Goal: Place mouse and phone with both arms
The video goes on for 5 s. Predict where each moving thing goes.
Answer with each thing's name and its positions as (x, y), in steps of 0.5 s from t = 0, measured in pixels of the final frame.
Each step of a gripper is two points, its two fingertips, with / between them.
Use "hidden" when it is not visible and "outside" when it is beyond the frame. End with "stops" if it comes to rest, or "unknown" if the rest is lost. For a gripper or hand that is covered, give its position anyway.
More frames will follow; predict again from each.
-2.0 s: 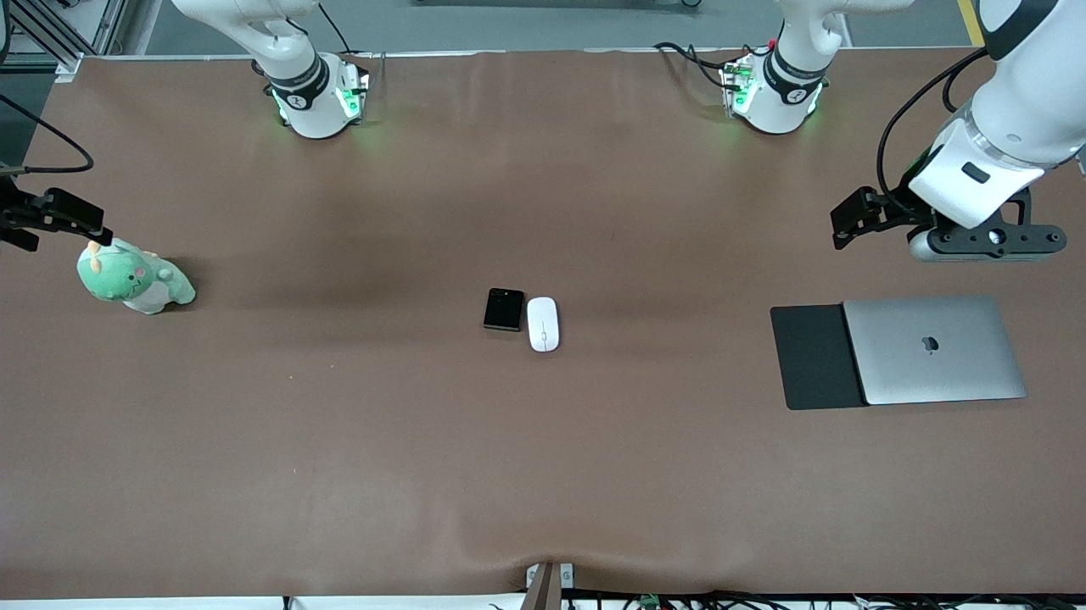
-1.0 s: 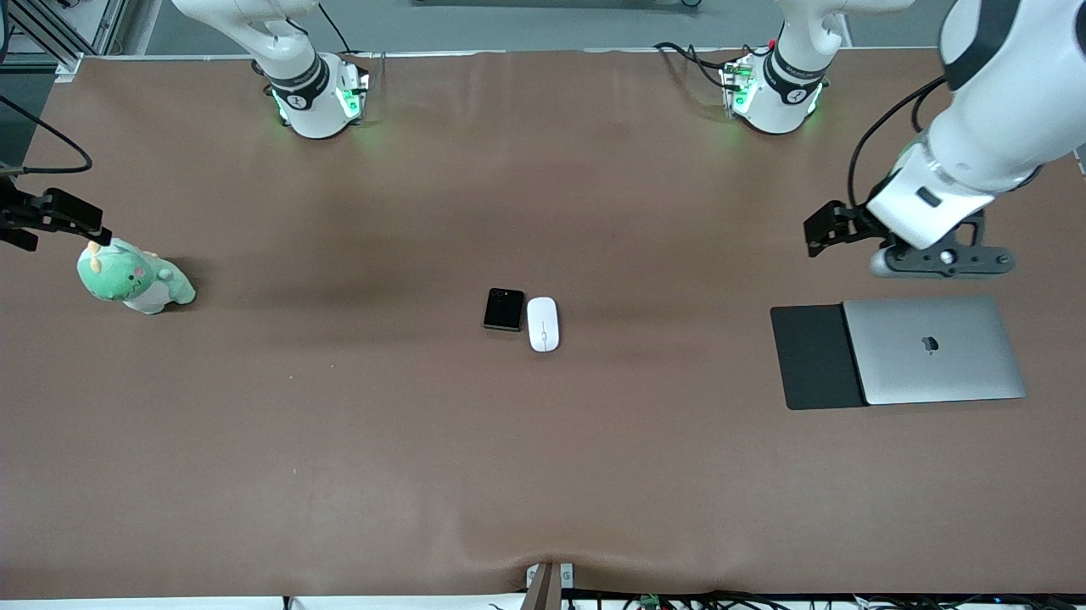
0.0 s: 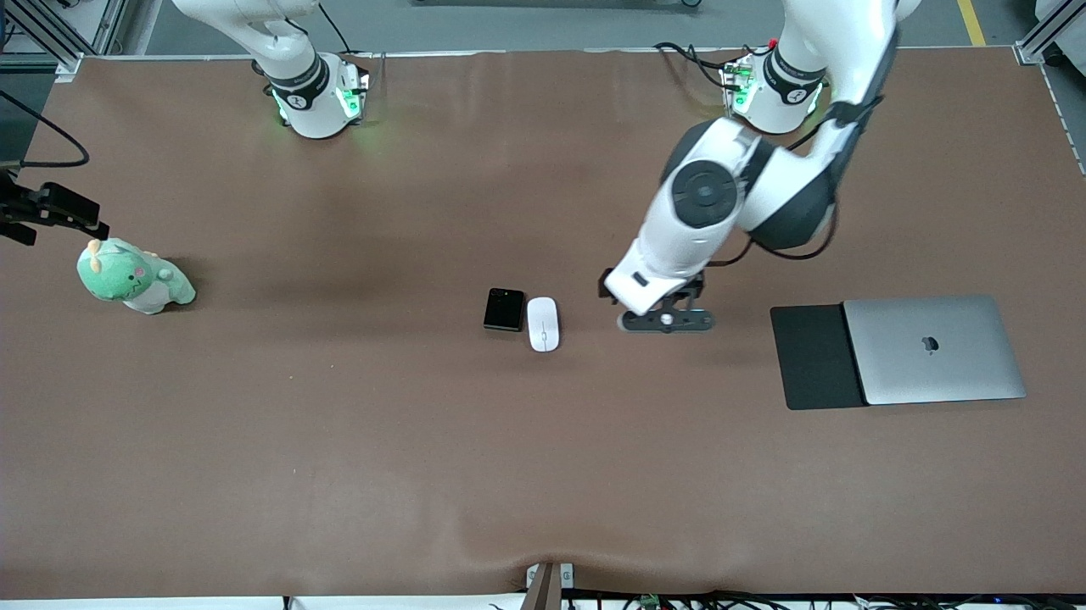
white computer mouse: (543, 324) (543, 324) (543, 324) hidden hidden hidden hidden hidden hidden (764, 334) (802, 347)
robot's left gripper: (616, 299)/(669, 299) (573, 313)/(621, 310) (545, 324)/(591, 322) (535, 323)/(579, 322) (529, 332)/(573, 331) (525, 329)/(568, 328) (530, 329)/(557, 327) (549, 338)/(576, 335) (614, 336)/(645, 333) (728, 337)/(761, 335) (792, 357)/(823, 355)
robot's right gripper: (38, 239)/(105, 234) (53, 230)/(121, 224) (47, 229)/(115, 225) (49, 230)/(116, 226) (47, 230)/(114, 226) (55, 209)/(125, 208) (55, 207)/(125, 208) (91, 237)/(158, 234) (250, 298)/(306, 292) (405, 323)/(455, 324) (452, 321)/(498, 323)

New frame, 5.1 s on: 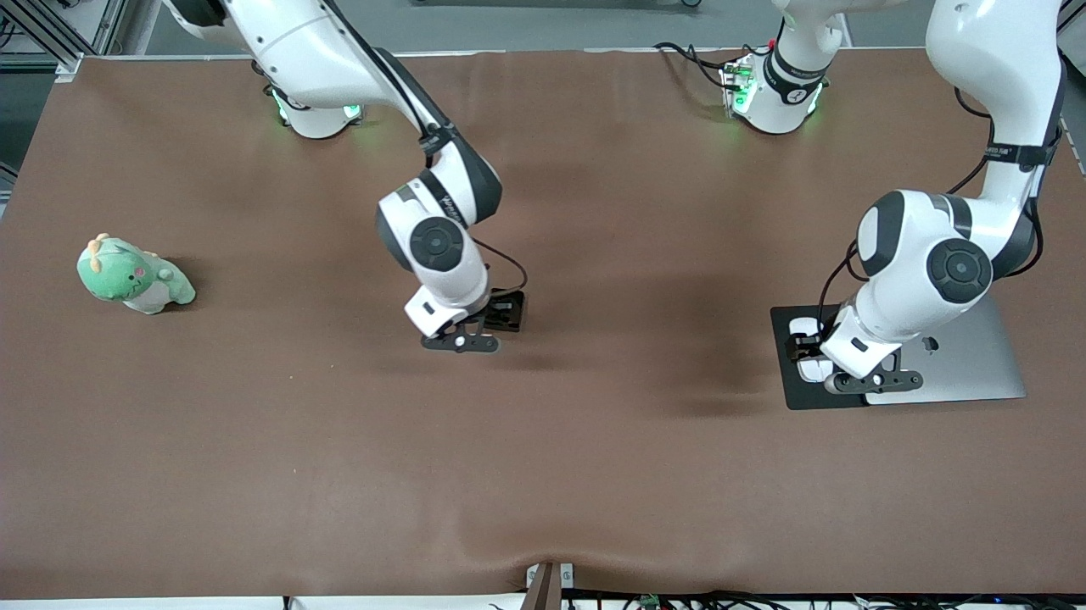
small black phone: (504, 308) (504, 308) (504, 308) (504, 308) (504, 308) (504, 308) (504, 308) (504, 308) (505, 308) (502, 310) (434, 324)
robot's left gripper: (795, 358)/(826, 357) (802, 369)/(830, 368) (792, 373)/(818, 371) (790, 375)/(832, 375) (786, 378)/(835, 378) (791, 349)/(848, 349) (819, 307)/(885, 306) (829, 265)/(899, 266) (815, 239)/(885, 241) (807, 232)/(874, 235) (809, 233)/(875, 235)
robot's right gripper: (459, 320)/(505, 322) (475, 308)/(518, 312) (478, 311)/(520, 315) (477, 311)/(519, 316) (470, 318)/(513, 325) (472, 317)/(514, 323) (472, 317)/(515, 323) (477, 319)/(519, 324) (480, 313)/(521, 317) (484, 314)/(519, 317) (408, 326)/(448, 331)

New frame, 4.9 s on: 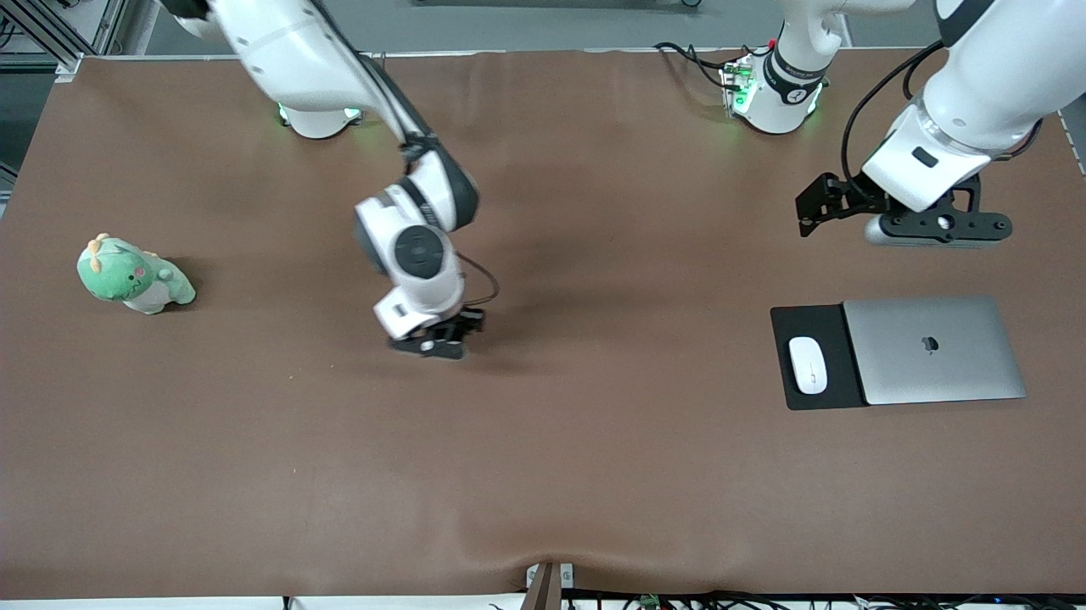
small black phone: (453, 324) (291, 329) (197, 323) (210, 316) (222, 309) (231, 302) (229, 298) (234, 298) stops
robot's left gripper: (805, 232)/(872, 234) (820, 237)/(886, 237) (835, 242)/(901, 241) stops
robot's right gripper: (425, 324)/(464, 330) (268, 326)/(313, 330) (178, 318)/(220, 321) (204, 303)/(240, 305) (218, 304)/(254, 302) (211, 306)/(247, 301) (208, 299)/(243, 297) (214, 298)/(249, 296) (211, 300)/(253, 297) (148, 311)/(201, 306) (85, 284)/(149, 282)

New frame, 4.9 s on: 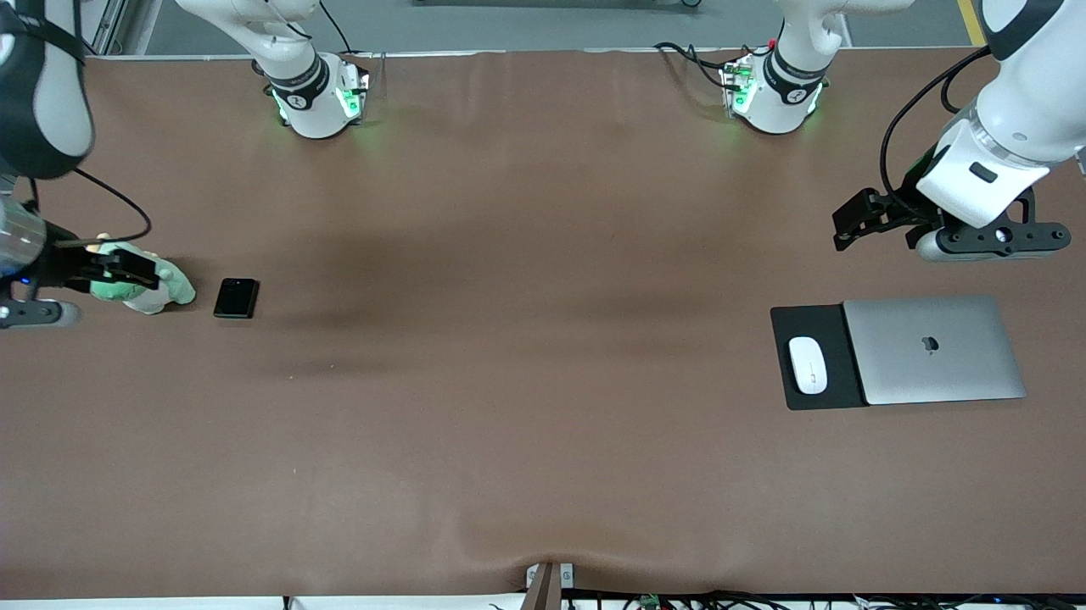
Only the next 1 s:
robot's right gripper: (93, 287)/(155, 284) (51, 268)/(121, 265) (39, 248)/(110, 244)

